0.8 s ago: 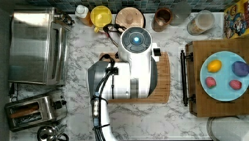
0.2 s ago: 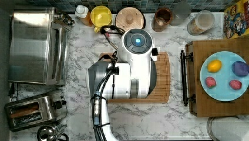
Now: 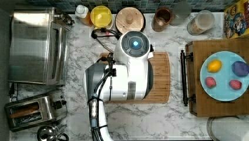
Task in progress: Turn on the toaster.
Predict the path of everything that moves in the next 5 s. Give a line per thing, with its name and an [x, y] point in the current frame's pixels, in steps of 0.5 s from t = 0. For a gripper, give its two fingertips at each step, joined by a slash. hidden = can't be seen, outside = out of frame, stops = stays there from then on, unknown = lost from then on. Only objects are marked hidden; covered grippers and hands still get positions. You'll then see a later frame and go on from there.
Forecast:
gripper: [123, 65]/[119, 63] [105, 67]/[101, 67] [88, 73]/[84, 74] [79, 85]/[76, 86] [70, 96]/[67, 97] [59, 104]/[56, 105] [57, 101]/[53, 102] [55, 100]/[52, 100] [58, 101]/[55, 101] [62, 102]/[58, 102] [63, 101]/[59, 101]

